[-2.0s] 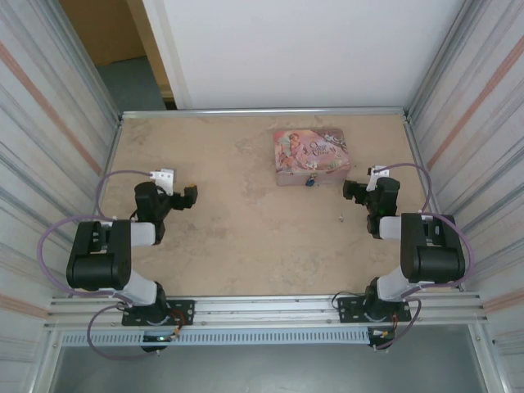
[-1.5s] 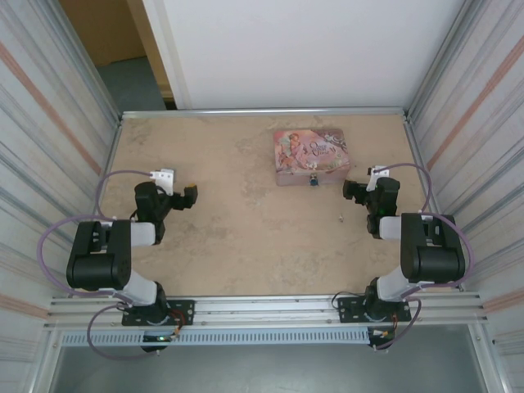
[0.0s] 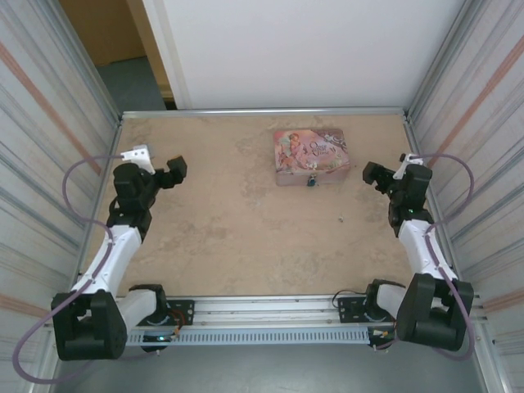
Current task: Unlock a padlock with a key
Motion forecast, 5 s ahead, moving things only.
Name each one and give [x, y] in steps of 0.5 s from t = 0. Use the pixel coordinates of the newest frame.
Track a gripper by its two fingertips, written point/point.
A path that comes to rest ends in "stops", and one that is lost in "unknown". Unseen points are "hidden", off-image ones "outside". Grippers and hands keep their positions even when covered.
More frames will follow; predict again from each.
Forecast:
pink illustrated tin box: [311, 156] [311, 156] [311, 156] [311, 156] [311, 156] [309, 157] [289, 167] [271, 175] [270, 177] [268, 178] [267, 180]
small blue padlock: [312, 181] [312, 181] [313, 180] [313, 180] [311, 181] [309, 182] [287, 192] [264, 201] [263, 203] stops
robot's left gripper: [154, 161]/[180, 156] [215, 159]/[237, 158] [247, 152]/[267, 147] [265, 153]/[284, 147] [274, 161]/[293, 154] [276, 160]/[295, 153] [258, 164]/[277, 158] [240, 168]/[261, 162] [234, 176]/[255, 168] [222, 165]/[244, 158] [204, 181]/[227, 176]
robot's right gripper: [373, 165]/[399, 176] [385, 169]/[403, 187] [381, 158]/[395, 176] [355, 148]/[369, 164] [335, 145]/[351, 159] [328, 152]/[344, 164] [306, 169]/[324, 178] [284, 186]/[305, 193] [281, 192]/[303, 197] [303, 185]/[328, 191] [323, 207]/[351, 211]

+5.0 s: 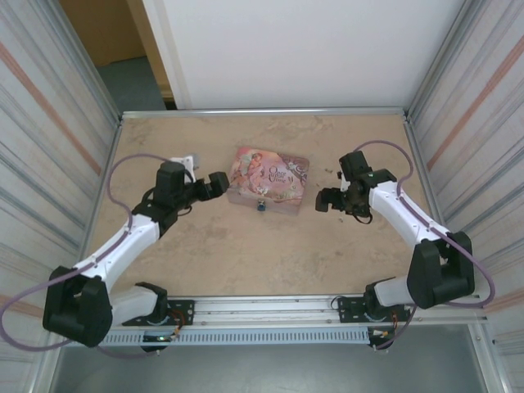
tiny silver key: [341, 219] hidden hidden hidden hidden hidden hidden hidden [306, 192] [302, 195] [298, 193]
robot's left gripper: [204, 182]/[227, 177] [194, 204]/[217, 197] [193, 206]/[217, 198] [193, 206]/[216, 198] [192, 207]/[216, 199] [192, 207]/[216, 199] [195, 204]/[217, 197] [224, 186]/[241, 185] [269, 178]/[280, 182] [286, 182]/[294, 183] [295, 183]/[301, 184]
robot's right gripper: [323, 207]/[351, 211] [330, 220]/[348, 221] [336, 218]/[345, 218] [341, 219]/[345, 220] [343, 219]/[344, 219] [342, 218]/[342, 218] [338, 203]/[338, 203] [323, 189]/[323, 189] [309, 193]/[309, 193] [304, 196]/[304, 196] [301, 194]/[301, 194]

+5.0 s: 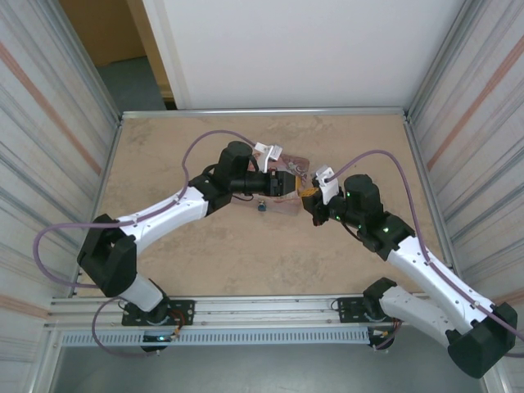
tiny silver key: [298, 193] [297, 191] [299, 191] [291, 189] [282, 188] [279, 187] [277, 187] [277, 187] [278, 188] [277, 183] [269, 188]
robot's left gripper: [295, 183]/[302, 184] [300, 183]/[302, 183] [300, 182]/[300, 182] [283, 180]/[283, 180] [280, 179]/[280, 179] [280, 179]/[280, 179] [280, 180]/[280, 180] [279, 179]/[279, 179] [266, 177]/[272, 178] [254, 178]/[261, 180] [265, 181]/[270, 184]
robot's right gripper: [301, 194]/[301, 194] [302, 192]/[302, 192] [303, 190]/[312, 184] [297, 185]/[307, 178] [283, 188]/[289, 185] [280, 190]/[284, 188] [280, 189]/[282, 188] [280, 187]/[280, 187] [282, 189]/[282, 189] [281, 184]/[281, 184] [273, 189]/[273, 189]

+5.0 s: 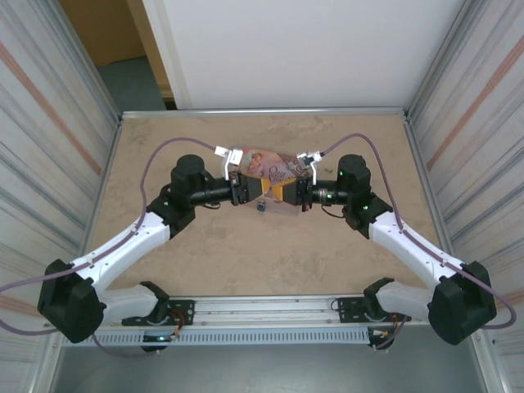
robot's left gripper: [265, 181]/[270, 184] [269, 182]/[269, 182] [268, 181]/[268, 181] [267, 181]/[267, 181] [266, 182]/[266, 182] [265, 181]/[265, 181] [266, 181]/[266, 181] [265, 181]/[265, 181] [265, 180]/[265, 180] [263, 179]/[265, 181] [237, 189]/[251, 194]

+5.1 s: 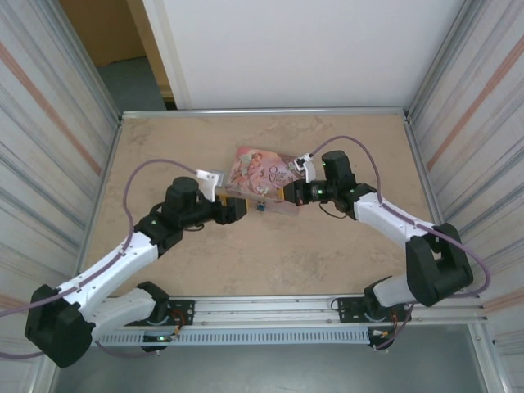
tiny silver key: [278, 191] [280, 187] [278, 184] [278, 184] [278, 184] [278, 184] [278, 184] [278, 185] [279, 193] [287, 205] [283, 209]
robot's left gripper: [235, 198]/[249, 202] [236, 214]/[252, 216] [245, 210]/[261, 212] [254, 204]/[268, 206] [259, 206]/[270, 206] [262, 206]/[270, 206] [264, 205]/[270, 205] [265, 204]/[270, 203] [264, 203]/[269, 203] [268, 205]/[272, 204] [270, 205]/[274, 204]
robot's right gripper: [280, 192]/[280, 192] [282, 189]/[282, 189] [281, 188]/[281, 188] [280, 188]/[280, 188] [280, 188]/[280, 188] [280, 189]/[280, 189] [280, 189]/[280, 189] [280, 189]/[280, 189] [282, 194]/[282, 194] [290, 209]/[290, 209] [288, 229]/[288, 229]

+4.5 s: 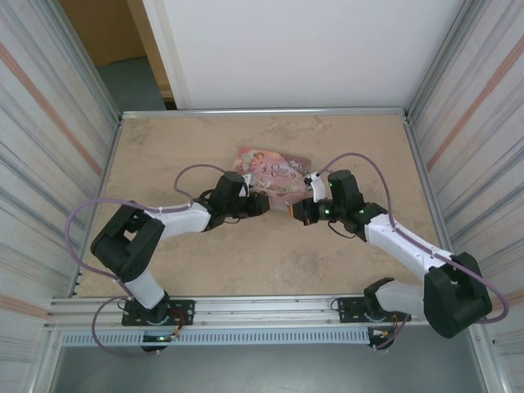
tiny silver key: [287, 205] [283, 209] [280, 212] [277, 213] [275, 211] [275, 210] [274, 209] [275, 209] [275, 208] [274, 207] [273, 204]
robot's right gripper: [290, 209]/[290, 209] [288, 229]/[288, 229] [283, 221]/[283, 221] [280, 217]/[280, 217] [279, 215]/[279, 215] [279, 213]/[279, 213] [278, 211]/[278, 211] [279, 211]/[279, 211] [279, 211]/[279, 211] [278, 210]/[278, 210] [276, 207]/[276, 207]

